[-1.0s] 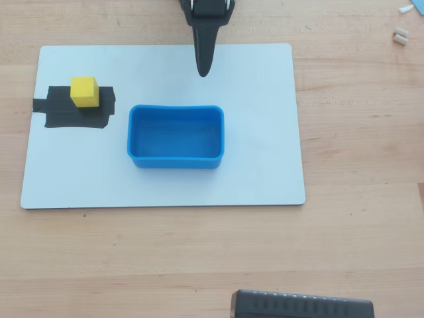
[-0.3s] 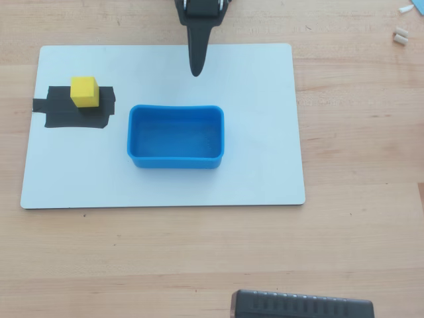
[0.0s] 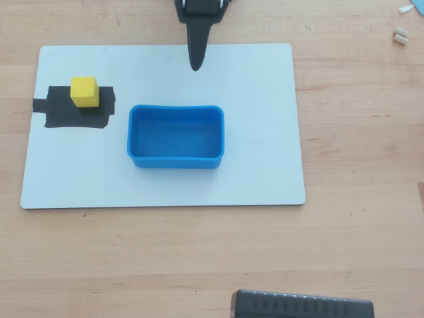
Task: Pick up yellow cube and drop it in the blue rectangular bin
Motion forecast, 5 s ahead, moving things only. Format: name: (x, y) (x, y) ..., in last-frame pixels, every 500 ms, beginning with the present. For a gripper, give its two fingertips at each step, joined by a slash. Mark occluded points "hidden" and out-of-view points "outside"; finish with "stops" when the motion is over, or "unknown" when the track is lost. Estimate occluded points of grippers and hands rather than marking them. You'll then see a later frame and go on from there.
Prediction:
yellow cube: (85, 91) (85, 91) (85, 91) (85, 91) (85, 91) (85, 89) (115, 71) (146, 65) (177, 101) (189, 129) (193, 149)
gripper: (195, 69)/(195, 69) (135, 70)/(135, 70) (85, 70)/(85, 70) (77, 64)/(73, 95) (82, 74)/(79, 107) (91, 81)/(90, 102) (112, 66)/(110, 86) (162, 51)/(161, 72) (181, 100)/(182, 119) (192, 118)/(194, 142) (203, 78)/(205, 87)

